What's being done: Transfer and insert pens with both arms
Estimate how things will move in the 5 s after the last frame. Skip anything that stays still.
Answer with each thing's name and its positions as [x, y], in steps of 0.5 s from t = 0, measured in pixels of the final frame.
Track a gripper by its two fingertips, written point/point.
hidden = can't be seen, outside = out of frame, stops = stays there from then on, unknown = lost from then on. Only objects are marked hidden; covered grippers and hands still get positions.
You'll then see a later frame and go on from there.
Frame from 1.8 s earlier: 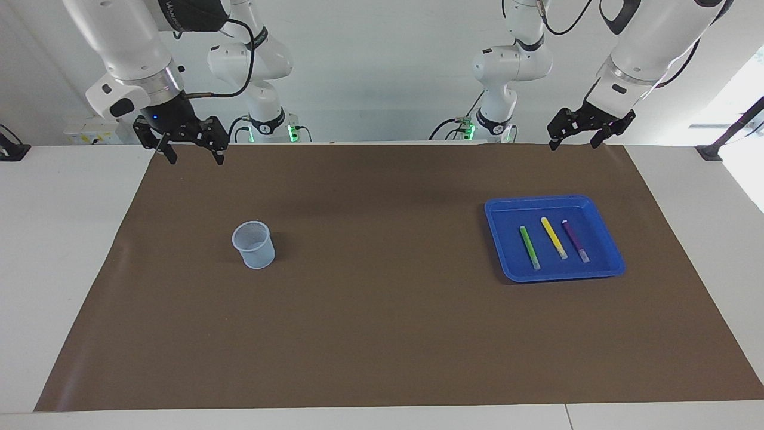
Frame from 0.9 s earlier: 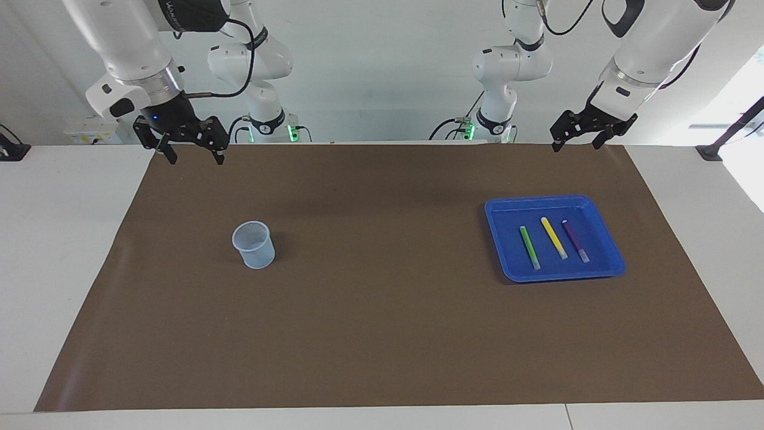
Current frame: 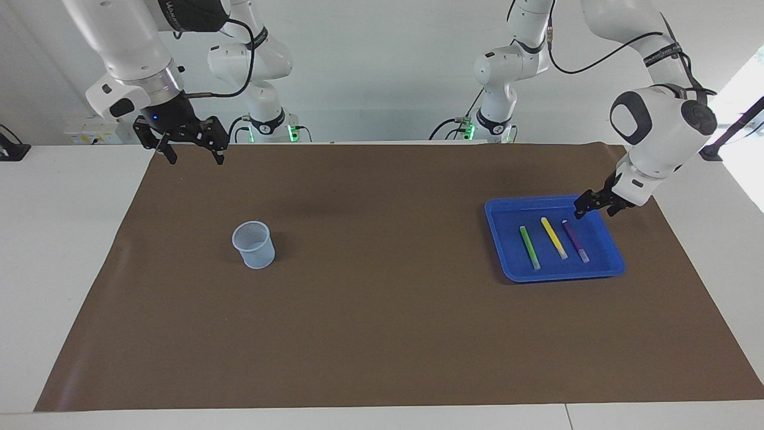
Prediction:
purple pen: [575, 241] [575, 241] [575, 241] [575, 241] [575, 241] [577, 241] [586, 236] [584, 220] [555, 194] [507, 163] [467, 152]
robot's left gripper: [580, 215]/[611, 212] [571, 237]/[596, 234] [569, 243]/[591, 241] [571, 244]/[587, 242] [571, 243]/[583, 242] [575, 243]/[580, 243] [586, 239]/[590, 237] [590, 223]/[594, 221] [550, 195]/[553, 191] [501, 165]/[502, 160] [462, 155]/[463, 150]

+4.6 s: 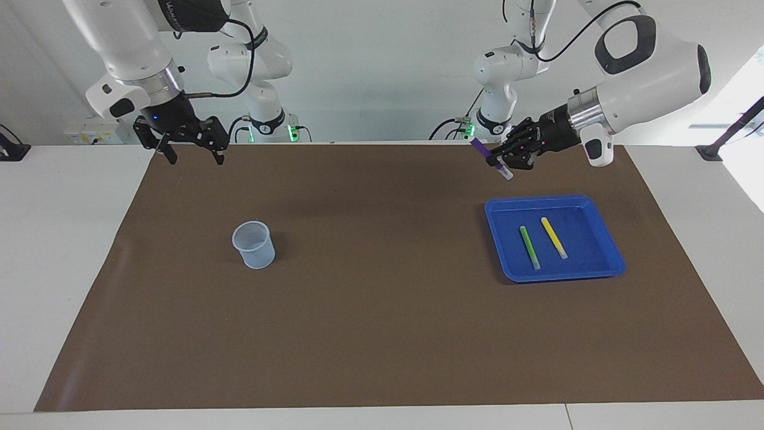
purple pen: [492, 158] [459, 151] [430, 151] [404, 151] [402, 152] [402, 153] [403, 154] [402, 155] [400, 155] [378, 169] [320, 195]
robot's left gripper: [491, 162]/[492, 157] [451, 153]/[452, 148] [414, 156]/[414, 151] [401, 156]/[400, 150] [404, 158]/[402, 152] [404, 159]/[402, 153] [405, 160]/[402, 154] [404, 161]/[402, 155] [403, 161]/[401, 155] [404, 166]/[395, 143] [419, 174]/[405, 143]
robot's right gripper: [178, 161]/[221, 161] [178, 161]/[221, 161] [201, 161]/[244, 158] [266, 154]/[306, 143] [324, 147]/[364, 134] [352, 151]/[392, 139] [370, 153]/[409, 139] [381, 153]/[405, 144] [391, 150]/[399, 148] [381, 157]/[388, 154] [307, 195]/[315, 193]

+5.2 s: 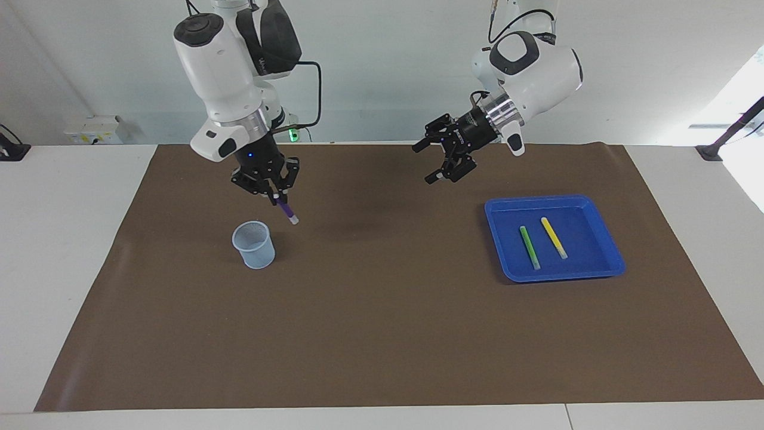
purple pen: [285, 207] [240, 225] [241, 237] [242, 238] [245, 242] stops
yellow pen: [554, 238] [554, 238] [554, 238] [554, 238] [554, 238] [554, 238] [554, 238] [554, 238] [556, 237] [561, 233] [556, 220]
robot's left gripper: [430, 182]/[419, 154] [455, 183]/[456, 158] [509, 189]/[523, 172] [567, 202]/[594, 192] [562, 233]/[591, 226] [553, 243]/[577, 237] [550, 246]/[570, 241] [554, 245]/[564, 243] [557, 245]/[562, 243] [564, 240]/[569, 239] [564, 227]/[569, 225]
robot's right gripper: [270, 204]/[278, 203] [230, 217]/[238, 215] [232, 227]/[239, 226] [235, 234]/[243, 233] [230, 236]/[248, 232] [215, 236]/[252, 228] [203, 219]/[243, 214] [189, 187]/[233, 185] [191, 171]/[235, 170] stops

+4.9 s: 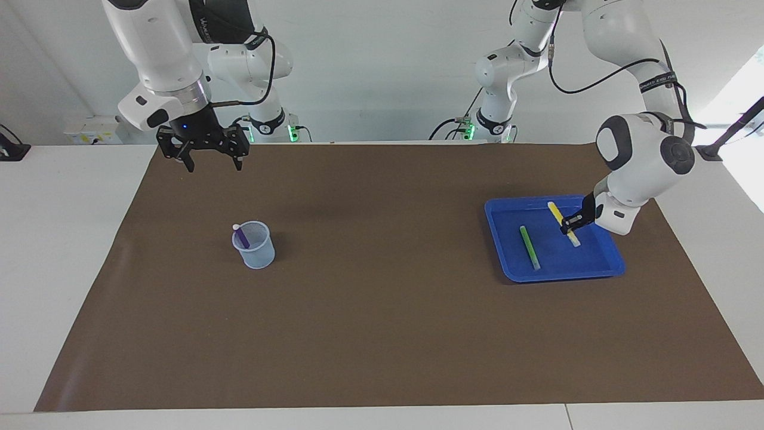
yellow pen: [563, 225] [527, 203] [478, 175] [432, 155] [402, 154] [396, 157] [395, 158] [394, 160] [393, 160] [392, 160] [364, 171]
robot's left gripper: [566, 232]/[570, 230] [536, 212]/[539, 209] [478, 182]/[480, 178] [435, 160]/[435, 155] [405, 164]/[405, 159] [397, 166]/[397, 161] [399, 169]/[397, 163] [399, 169]/[397, 163] [398, 170]/[396, 164] [397, 170]/[395, 164] [407, 180]/[398, 152]
robot's right gripper: [195, 169]/[239, 167] [195, 169]/[239, 167] [196, 169]/[240, 167] [228, 165]/[270, 162] [283, 155]/[322, 149] [335, 146]/[374, 138] [354, 147]/[392, 136] [361, 154]/[399, 143] [376, 155]/[391, 150] [382, 153]/[389, 151] [357, 171]/[364, 169]

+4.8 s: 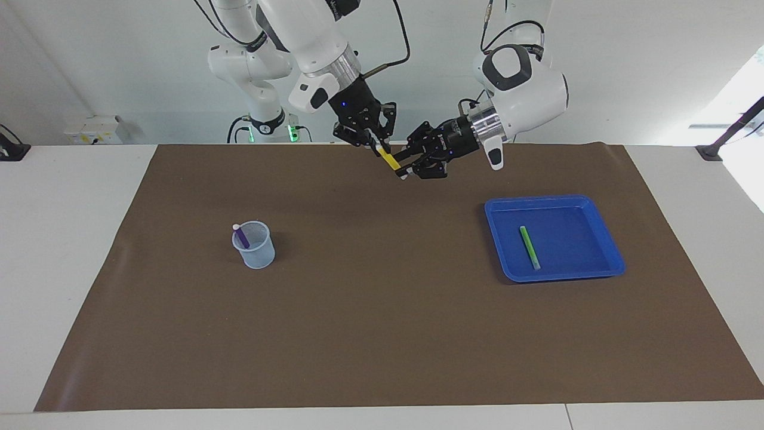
yellow pen: [392, 160] [314, 191] [254, 215] [250, 221] [254, 231] [255, 234] [258, 233] [253, 236] stops
robot's left gripper: [401, 177]/[396, 158] [416, 184]/[406, 153] [449, 195]/[441, 165] [489, 200]/[487, 173] [548, 206]/[556, 184] [557, 228]/[581, 213] [539, 242]/[567, 235] [526, 250]/[553, 245] [525, 251]/[544, 248] [532, 251]/[538, 250] [536, 250]/[542, 249]
robot's right gripper: [375, 158]/[383, 156] [295, 194]/[302, 193] [244, 206]/[252, 205] [244, 214]/[251, 213] [248, 224]/[255, 223] [251, 230]/[258, 229] [239, 230]/[268, 226] [230, 227]/[267, 223] [215, 210]/[256, 205] [193, 184]/[237, 183] [180, 174]/[225, 174]

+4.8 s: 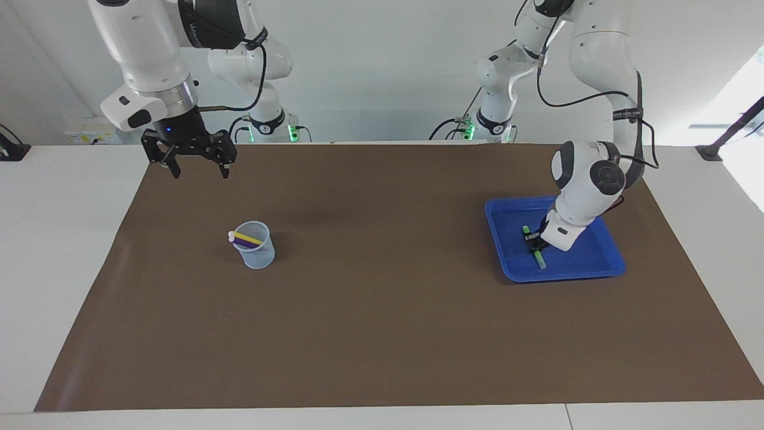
green pen: [535, 247] [544, 236] [534, 220] [492, 197] [430, 165] [391, 158] [383, 161] [383, 164] [383, 165] [382, 165] [362, 177]
robot's left gripper: [533, 251]/[539, 250] [550, 240]/[555, 239] [538, 221]/[542, 218] [483, 196]/[485, 191] [434, 172]/[435, 167] [393, 165]/[393, 159] [383, 168]/[383, 162] [386, 172]/[384, 165] [387, 173]/[385, 167] [386, 173]/[384, 167] [391, 183]/[383, 158]
robot's right gripper: [181, 175]/[226, 175] [181, 172]/[225, 173] [182, 170]/[226, 170] [184, 170]/[228, 170] [220, 168]/[260, 163] [300, 159]/[338, 150] [339, 156]/[376, 146] [346, 163]/[383, 153] [357, 162]/[384, 155] [371, 161]/[378, 159] [362, 168]/[369, 166]

